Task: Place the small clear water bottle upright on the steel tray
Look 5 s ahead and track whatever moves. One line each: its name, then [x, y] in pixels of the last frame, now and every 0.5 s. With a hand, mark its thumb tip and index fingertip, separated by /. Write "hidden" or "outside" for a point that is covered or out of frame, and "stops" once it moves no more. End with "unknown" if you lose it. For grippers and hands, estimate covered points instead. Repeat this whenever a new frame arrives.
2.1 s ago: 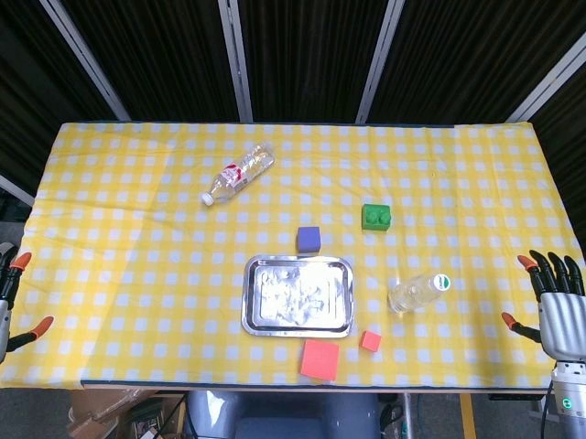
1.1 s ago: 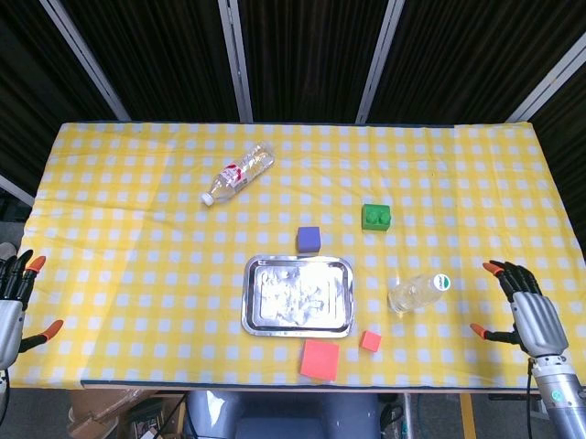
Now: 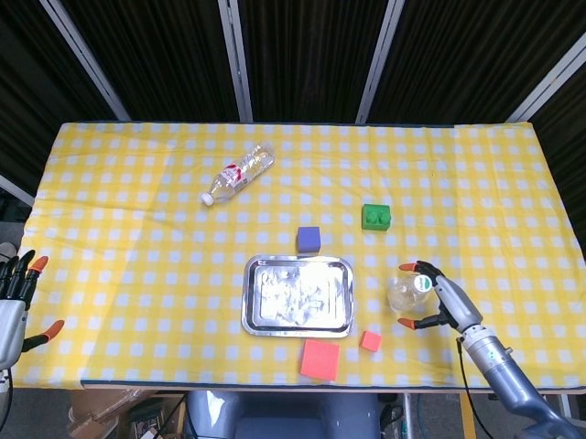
small clear bottle with green-and-white cap: [407, 293] [413, 297] [416, 294] [384, 281] [359, 262] [357, 265] [362, 279] [361, 274] [382, 275] [386, 292] [373, 307]
right robot hand: [399, 320]/[400, 267] [395, 313]/[399, 286] [397, 309]/[402, 284] [363, 300]/[367, 272] [339, 285]/[342, 254] [337, 290]/[338, 255] [342, 301]/[342, 268] [335, 296]/[337, 265] [356, 294]/[359, 265] [365, 309]/[367, 284] [354, 325]/[355, 300]

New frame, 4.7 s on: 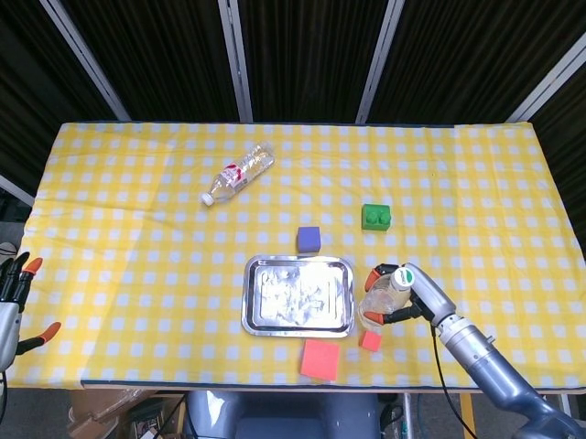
small clear bottle with green-and-white cap: [385, 297] [365, 314] [429, 297] [459, 288] [380, 299] [412, 285] [416, 301] [358, 313] [329, 300] [325, 291] [323, 295]
left robot hand: [60, 324]/[41, 259] [59, 324]/[39, 259] [63, 324]/[45, 260] [66, 325]/[51, 261] [66, 326]/[52, 261] [67, 326]/[53, 261] [68, 326]/[54, 261] [67, 326]/[52, 261] stops
right robot hand: [365, 314]/[366, 289] [347, 332]/[348, 307] [406, 314]/[408, 287] [433, 304]/[436, 276] [359, 318]/[360, 290] [387, 302]/[392, 276] [395, 316]/[398, 290] [340, 328]/[340, 304] [311, 316]/[312, 291] [307, 306]/[309, 282] [307, 309]/[308, 284]

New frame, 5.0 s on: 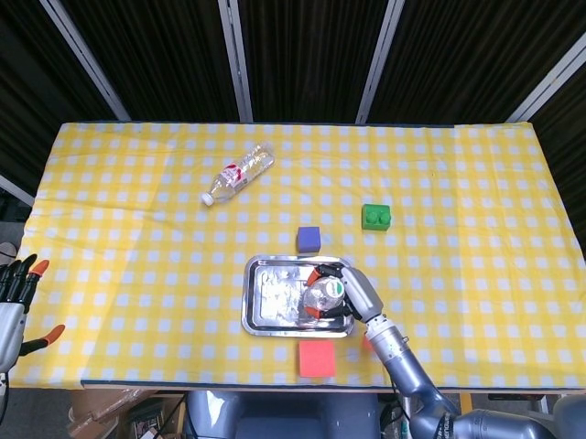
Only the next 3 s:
small clear bottle with green-and-white cap: [323, 295] [321, 299] [318, 303] [323, 304] [331, 304] [336, 303] [336, 303]
right robot hand: [307, 309]/[308, 284] [305, 314]/[307, 290] [303, 316]/[303, 294] [309, 323]/[309, 276] [330, 325]/[329, 264] [376, 317]/[376, 254] [407, 311]/[407, 246]

